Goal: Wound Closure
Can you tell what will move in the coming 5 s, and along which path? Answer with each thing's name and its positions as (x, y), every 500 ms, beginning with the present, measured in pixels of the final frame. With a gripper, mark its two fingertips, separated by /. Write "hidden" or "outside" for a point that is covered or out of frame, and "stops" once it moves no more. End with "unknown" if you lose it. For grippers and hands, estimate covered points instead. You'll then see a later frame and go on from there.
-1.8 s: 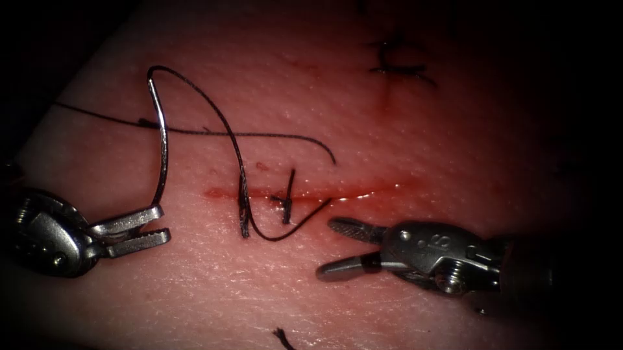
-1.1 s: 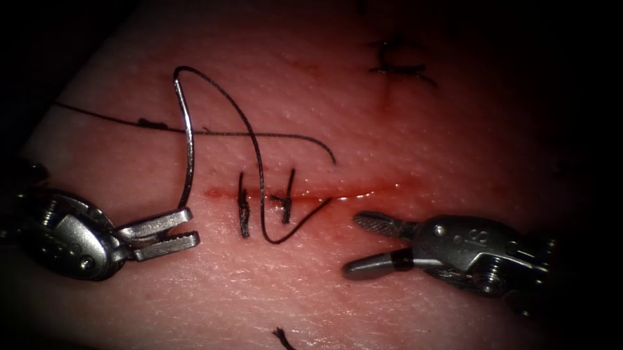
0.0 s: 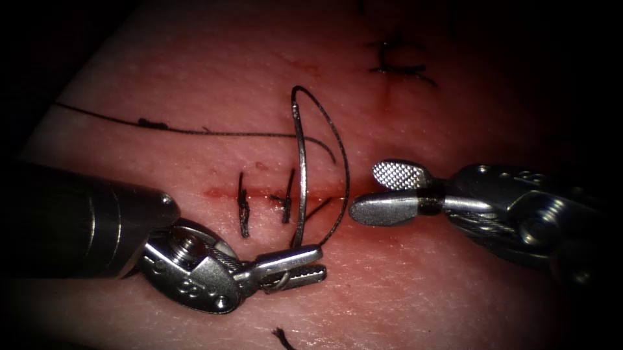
curved metal suture needle: (300, 194) (329, 216) (349, 228) (357, 226) (360, 228) (363, 236) (389, 218) (431, 198) (439, 192) (439, 189) (436, 195)
black suture thread: (286, 146) (290, 155) (293, 160) (294, 160) (295, 160) (294, 162) (300, 156) (310, 150) stops
left gripper: (321, 252)/(325, 273) (350, 274)/(353, 294) (369, 286)/(371, 305) (375, 283)/(377, 303) (377, 285)/(379, 305) (353, 252)/(373, 328) (301, 236)/(321, 319) (302, 233)/(305, 257) (315, 221)/(315, 232) (328, 208)/(328, 218) (328, 199)/(328, 208)
right gripper: (374, 171)/(350, 210) (359, 177)/(336, 212) (345, 185)/(325, 216) (336, 195)/(319, 220) (332, 199)/(322, 215) (334, 203)/(329, 215) (363, 175)/(359, 189) (407, 143)/(403, 159) (416, 131)/(412, 150) (417, 124)/(413, 146) (415, 128)/(410, 152)

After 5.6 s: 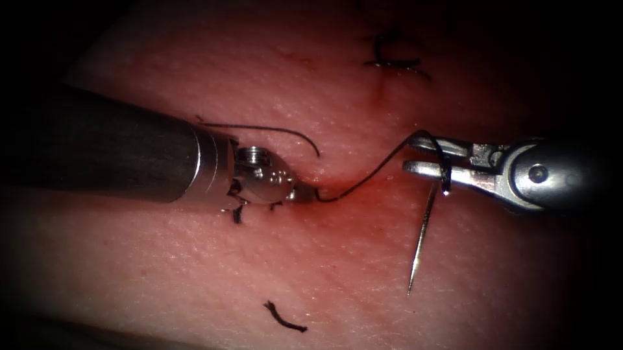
curved metal suture needle: (430, 211) (399, 217) (379, 199) (352, 171) (327, 176) (307, 191) (298, 206) (300, 212) (313, 195) (328, 180) (338, 170)
black suture thread: (299, 144) (287, 143) (275, 140) (266, 134) (267, 136) (270, 141) (271, 148) (276, 150) (281, 140) (286, 129) (288, 122)
left gripper: (319, 192)/(317, 199) (315, 192)/(310, 203) (303, 182)/(292, 216) (297, 180)/(284, 221) (295, 182)/(280, 222) (293, 185)/(277, 223) (291, 190)/(278, 226) (280, 202)/(271, 249) (293, 235)/(288, 265) (309, 245)/(307, 257) (312, 234)/(311, 245)
right gripper: (409, 141)/(404, 166) (376, 147)/(371, 174) (358, 134)/(353, 159) (334, 108)/(328, 131) (310, 119)/(304, 140) (291, 139)/(285, 158) (283, 160)/(277, 178) (284, 170)/(279, 187) (295, 153)/(289, 171) (307, 141)/(301, 159) (315, 131)/(311, 149)

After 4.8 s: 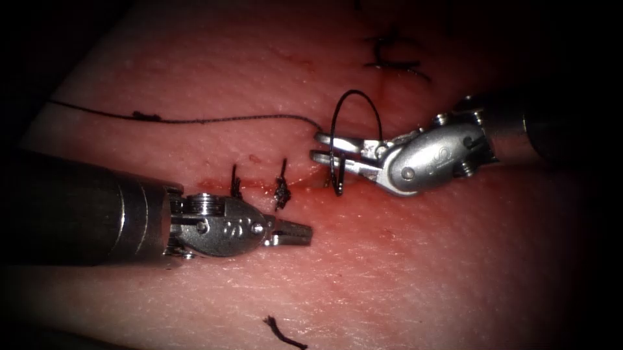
curved metal suture needle: (339, 173) (337, 166) (335, 160) (331, 155) (325, 153) (322, 155) (321, 157) (323, 155) (319, 159) (323, 178) (316, 208)
black suture thread: (288, 123) (288, 119) (287, 117) (285, 125) (281, 133) (277, 131) (274, 129) (274, 129) (275, 133) (275, 144) (260, 159)
left gripper: (311, 229)/(311, 241) (312, 241)/(311, 251) (314, 251)/(312, 261) (316, 259)/(315, 269) (317, 263)/(316, 273) (316, 264)/(315, 275) (316, 265)/(315, 276) (318, 267)/(318, 278) (319, 269)/(318, 281) (318, 279)/(316, 289) (317, 292)/(315, 302)
right gripper: (315, 137)/(311, 156) (315, 121)/(311, 139) (314, 108)/(310, 125) (310, 97)/(307, 114) (304, 90)/(301, 106) (299, 93)/(295, 107) (295, 96)/(291, 108) (299, 100)/(294, 108) (294, 116)/(291, 119) (296, 151)/(293, 147) (289, 189)/(286, 185)

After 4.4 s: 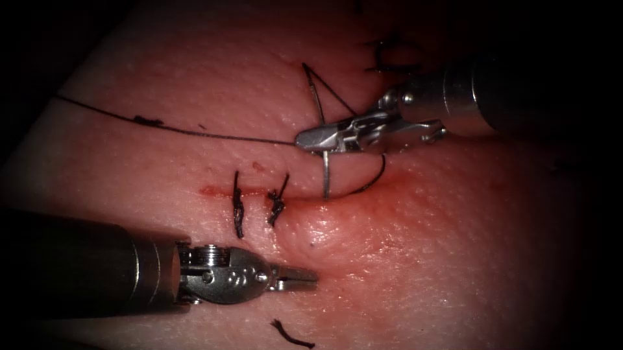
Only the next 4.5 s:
curved metal suture needle: (324, 172) (317, 202) (310, 231) (313, 237) (316, 211) (319, 184) (323, 175) stops
black suture thread: (277, 141) (263, 156) (249, 171) (248, 174) (253, 158) (262, 148) (267, 147) stops
left gripper: (318, 276)/(316, 287) (317, 289)/(315, 300) (316, 303)/(314, 312) (315, 298)/(312, 309) (313, 274)/(311, 286) (303, 247)/(301, 259) (301, 224)/(302, 250) (309, 205)/(311, 254) (316, 186)/(321, 258) (332, 187)/(337, 254)
right gripper: (298, 143)/(295, 139) (291, 181)/(287, 177) (284, 220)/(280, 215) (284, 217)/(281, 213) (284, 188)/(281, 184) (310, 174)/(307, 170) (341, 188)/(335, 197) (362, 215)/(353, 246) (383, 241)/(370, 295) (385, 269)/(372, 326)

